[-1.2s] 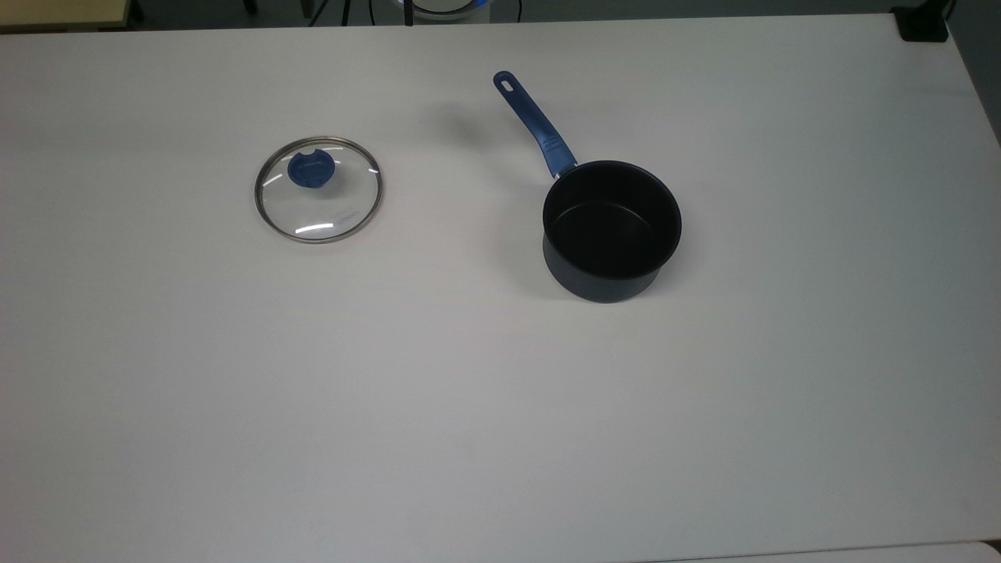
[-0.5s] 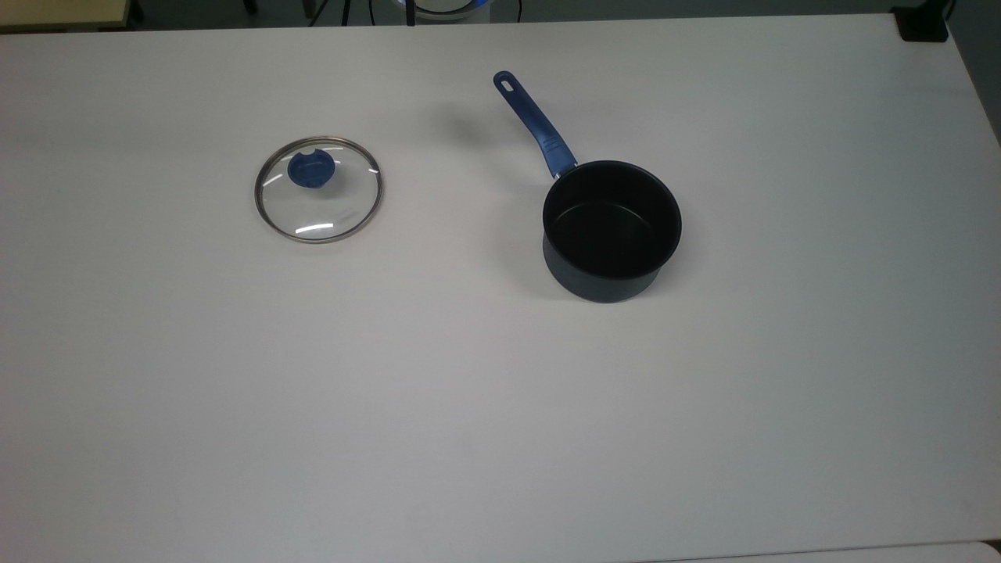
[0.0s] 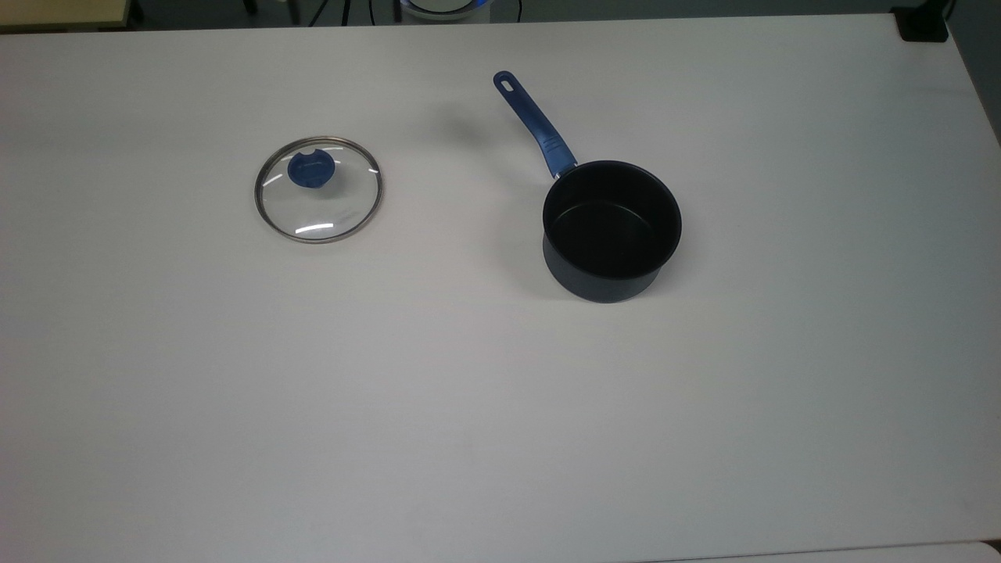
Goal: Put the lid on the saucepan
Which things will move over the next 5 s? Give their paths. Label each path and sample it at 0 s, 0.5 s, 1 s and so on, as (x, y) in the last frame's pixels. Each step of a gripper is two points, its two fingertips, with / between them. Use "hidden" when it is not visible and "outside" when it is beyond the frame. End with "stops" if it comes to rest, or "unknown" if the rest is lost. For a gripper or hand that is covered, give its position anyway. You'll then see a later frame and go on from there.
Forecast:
glass lid with blue knob: (319, 188) (319, 188) (319, 188) (318, 188) (318, 186) (348, 174) (475, 166) (595, 196) (632, 223) (631, 228) (620, 223)
robot gripper: (296, 23)/(399, 22) (231, 82)/(327, 85) (255, 145)/(335, 146) (277, 167)/(341, 167) (286, 173)/(338, 175) (314, 157)/(369, 161) (439, 140)/(499, 147) (567, 168)/(624, 178) (607, 197)/(662, 206) (608, 203)/(663, 212) (586, 193)/(657, 206)

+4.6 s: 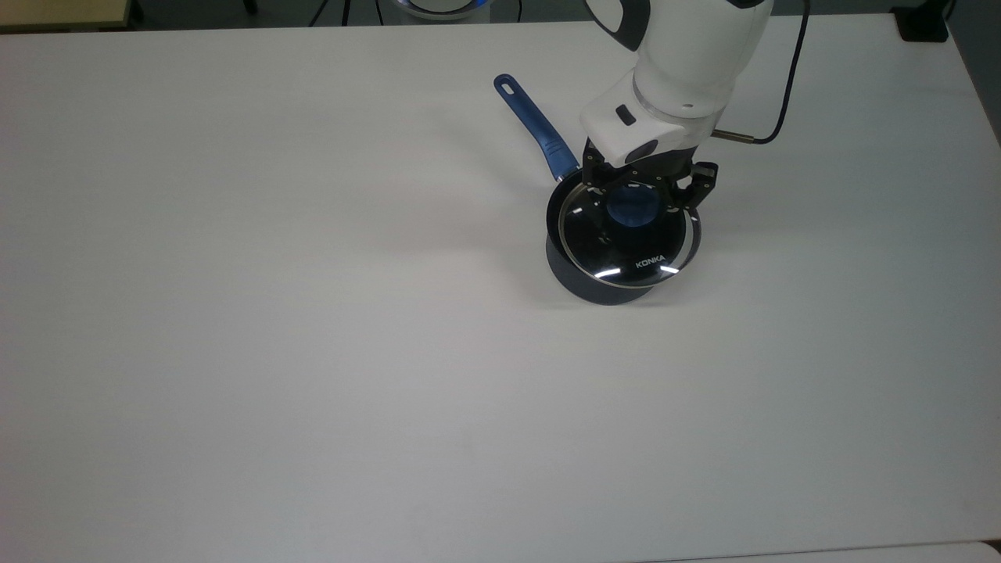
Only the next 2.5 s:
glass lid with blue knob: (629, 227) (618, 221) (607, 226) stops
robot gripper: (607, 202)/(662, 211) (580, 191)/(655, 205) (520, 150)/(603, 176) (472, 120)/(556, 154) (395, 75)/(485, 103) (294, 12)/(393, 31)

